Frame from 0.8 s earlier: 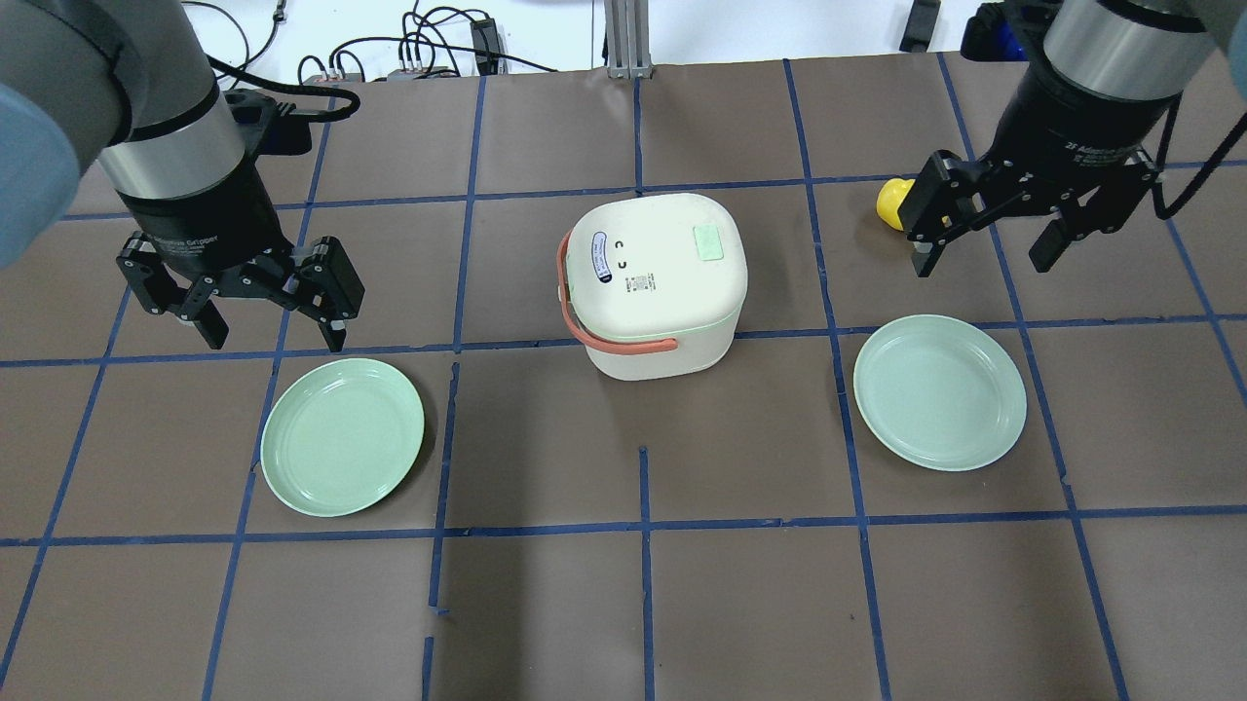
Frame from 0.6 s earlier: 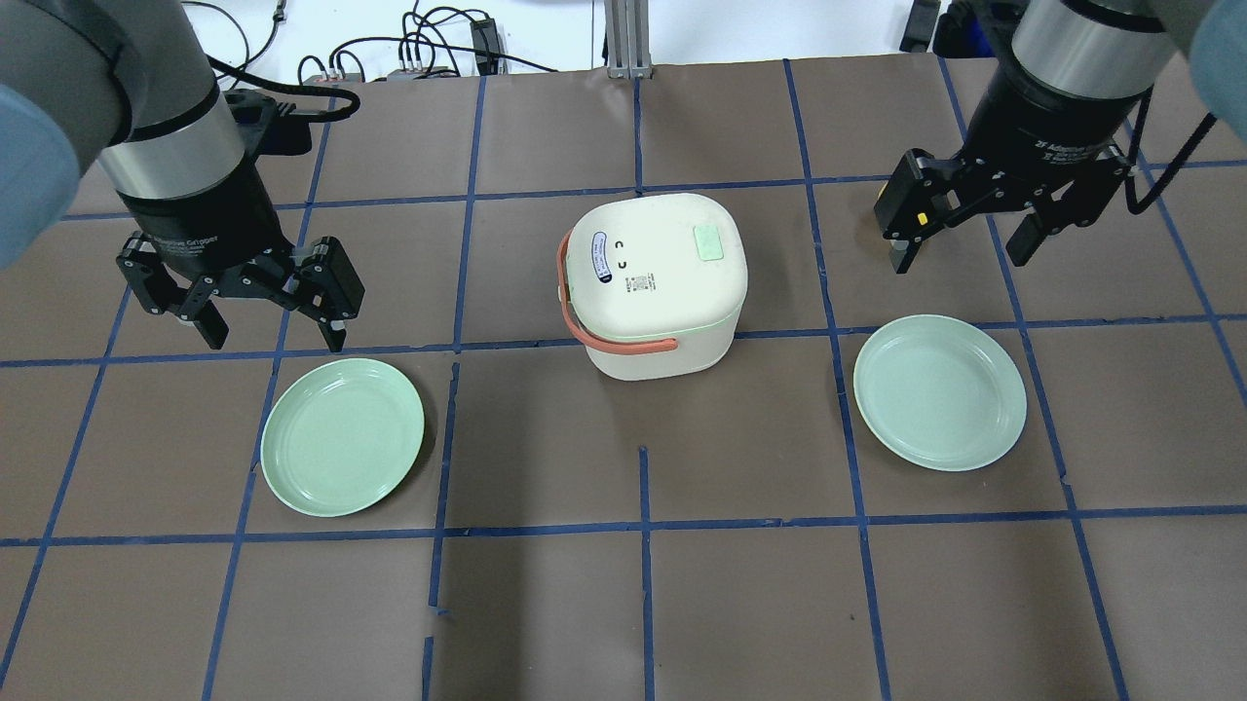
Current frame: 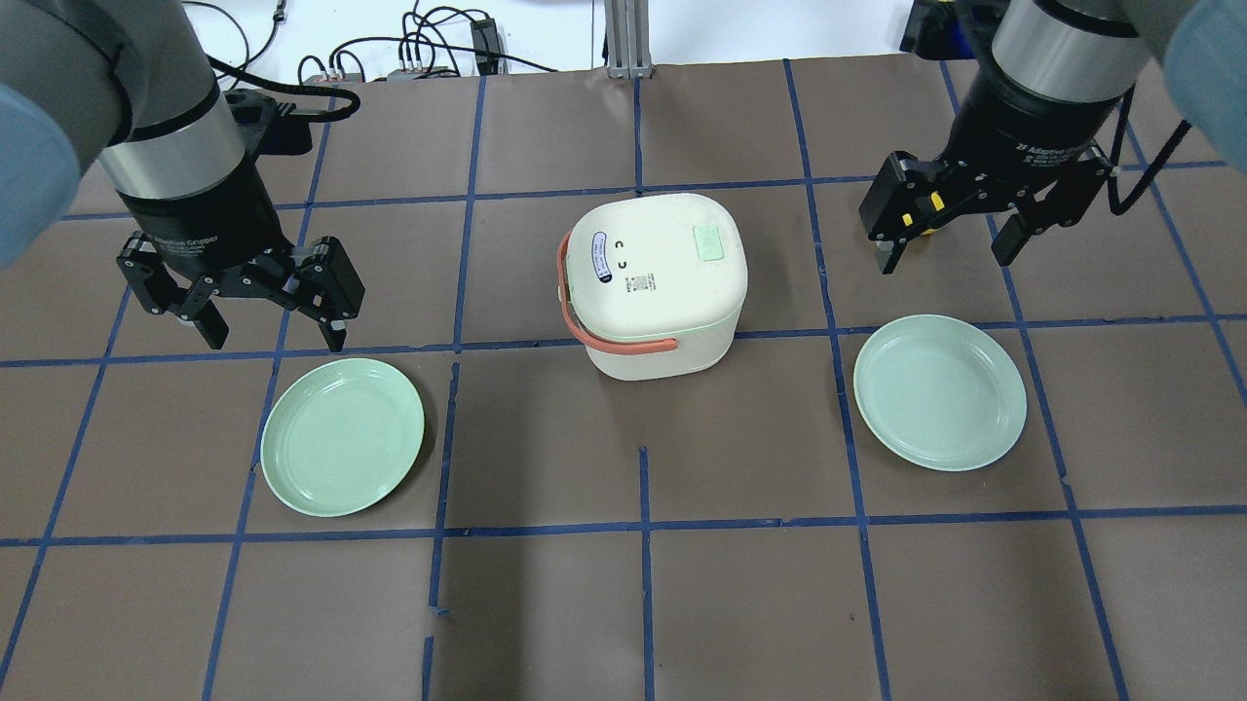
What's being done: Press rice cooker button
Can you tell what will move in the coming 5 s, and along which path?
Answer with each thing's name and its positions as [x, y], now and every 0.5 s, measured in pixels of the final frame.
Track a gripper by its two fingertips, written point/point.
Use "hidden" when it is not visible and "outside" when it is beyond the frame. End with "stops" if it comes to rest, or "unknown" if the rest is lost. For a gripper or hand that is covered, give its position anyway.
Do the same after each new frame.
white rice cooker lid: [657, 261] [657, 261] [657, 261] [657, 261] [657, 261] [657, 261] [655, 257] [640, 234] [574, 216] stops
robot's right gripper: [886, 265]/[993, 258] [818, 235]/[920, 235] [728, 225]/[781, 225] [734, 228]/[735, 228] [714, 225]/[715, 225] [713, 231]/[713, 231] [712, 229]/[714, 229] [705, 165]/[739, 166] [722, 133]/[821, 131] [761, 177]/[864, 170] [859, 233]/[966, 228]

